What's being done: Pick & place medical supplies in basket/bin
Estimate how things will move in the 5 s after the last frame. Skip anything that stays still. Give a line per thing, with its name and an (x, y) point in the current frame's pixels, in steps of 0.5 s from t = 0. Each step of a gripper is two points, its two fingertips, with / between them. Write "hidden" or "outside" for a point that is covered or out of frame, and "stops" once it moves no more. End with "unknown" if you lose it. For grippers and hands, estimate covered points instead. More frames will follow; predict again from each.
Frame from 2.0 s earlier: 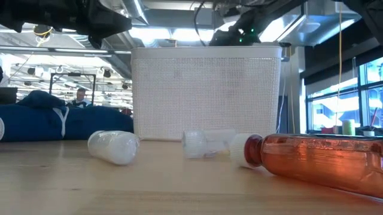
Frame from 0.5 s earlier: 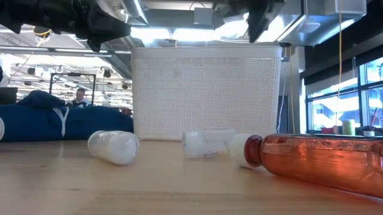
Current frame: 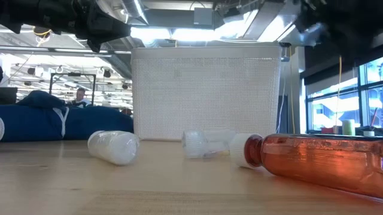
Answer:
robot's left gripper: (131, 32)/(131, 30) (131, 32)/(131, 29) (131, 32)/(131, 29) (131, 32)/(131, 29) (131, 32)/(131, 29) (131, 32)/(131, 30) (129, 38)/(129, 35) (128, 41)/(127, 38) (126, 36)/(124, 29) (124, 32)/(118, 19) (31, 81)/(39, 81)
robot's right gripper: (367, 66)/(356, 70) outside outside outside (254, 10)/(254, 10) (228, 72)/(228, 72) (233, 114)/(233, 114) (239, 117)/(239, 117) (231, 85)/(233, 85) (240, 24)/(240, 30) (255, 16)/(253, 22)

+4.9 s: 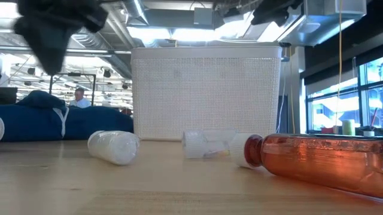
white mesh basket: (206, 93) (206, 93) (206, 93) (206, 93) (206, 93) (206, 93) (206, 93) (208, 93) (213, 94) stops
white plastic bottle: (1, 128) (1, 128) hidden hidden (21, 108) (129, 27) (188, 23) hidden hidden hidden hidden
robot's left gripper: (49, 75)/(55, 73) outside outside outside (2, 83)/(2, 83) (139, 10)/(139, 10) (193, 5)/(193, 5) (231, 68)/(231, 68) (244, 82)/(244, 82) (243, 81)/(244, 81) (219, 19)/(220, 17)
robot's right gripper: (255, 16)/(253, 23) (261, 22)/(257, 28) (264, 26)/(260, 31) (269, 31)/(264, 35) (269, 31)/(264, 35) (283, 43)/(280, 48) (294, 51)/(293, 57) (292, 51)/(293, 57) stops

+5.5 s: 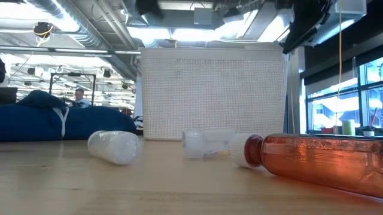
translucent white vial: (114, 147) (114, 147) (114, 147) (114, 147) (114, 147) (101, 144) hidden hidden hidden hidden hidden
robot's left gripper: (162, 18)/(162, 18) (129, 35)/(129, 35) (118, 50)/(117, 48) (114, 35)/(94, 21) (121, 96)/(90, 90) (114, 155)/(92, 158) outside outside (254, 65)/(255, 63) (252, 101)/(255, 98) (250, 99)/(255, 94)
robot's right gripper: (286, 47)/(285, 52) (249, 42)/(243, 49) (162, 45)/(162, 56) (180, 67)/(179, 78) (237, 41)/(230, 60) (295, 16)/(276, 44) outside/(324, 9) (357, 33)/(339, 46) (359, 55)/(342, 65) stops

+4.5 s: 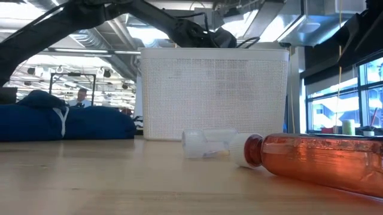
small white container: hidden hidden hidden hidden hidden hidden (4, 109) hidden (227, 35) hidden hidden
robot's left gripper: (252, 101)/(255, 98) (250, 99)/(255, 94) (217, 5)/outside (104, 62)/(87, 50) outside outside outside outside (233, 34)/(234, 33) (245, 95)/(246, 94) (246, 105)/(248, 103)
robot's right gripper: (359, 56)/(342, 66) (359, 56)/(342, 66) (359, 57)/(342, 66) (358, 53)/(341, 63) (345, 31)/(331, 47) (342, 9)/(327, 30) (342, 10)/(327, 31) (348, 16)/(331, 35) (347, 28)/(329, 43) (323, 41)/(311, 52) (323, 41)/(311, 52)

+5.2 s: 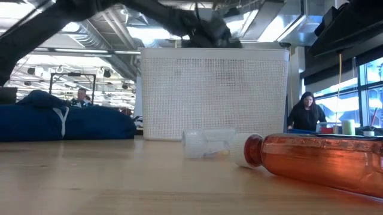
clear container with needle: (209, 143) (209, 143) (209, 143) (209, 143) (209, 143) (209, 143) (209, 143) (209, 143) (209, 143) (206, 139) (202, 101)
robot's left gripper: (246, 88)/(248, 85) (222, 8)/(221, 2) (181, 22)/(178, 15) (150, 43)/(141, 31) (191, 74)/(190, 70) (194, 71)/(194, 67) (194, 72)/(194, 65) (193, 66)/(191, 46) (209, 108)/(210, 98) (211, 151)/(213, 150) (207, 103)/(206, 95)
robot's right gripper: (324, 43)/(312, 54) (324, 46)/(312, 56) (305, 43)/(295, 52) (262, 59)/(251, 65) (242, 114)/(235, 115) (277, 142)/(265, 142) (300, 149)/(278, 148) (316, 111)/(297, 112) (320, 104)/(301, 109) stops

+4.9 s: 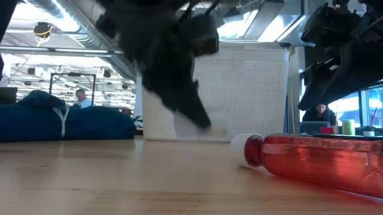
clear container with needle: (202, 123) (205, 12) hidden hidden hidden hidden hidden hidden hidden hidden hidden
amber bottle with white cap: (317, 161) (317, 161) (317, 161) (317, 161) (317, 161) (317, 161) (317, 161) (317, 161) (317, 161) (316, 161) (308, 136)
robot's left gripper: (207, 130)/(206, 126) (206, 10)/(207, 4) (190, 69)/(192, 69) (191, 108)/(192, 109) (184, 119)/(185, 121) (188, 102)/(189, 104) (219, 31)/(214, 27) (244, 47)/(215, 38) (258, 119)/(228, 119) (265, 140)/(234, 143) (258, 154)/(236, 154)
robot's right gripper: (321, 103)/(301, 109) (317, 104)/(299, 109) (290, 106)/(283, 108) (283, 107)/(279, 109) (284, 107)/(280, 109) (287, 108)/(282, 111) (291, 112)/(286, 115) (294, 113)/(290, 117) (297, 114)/(293, 119) stops

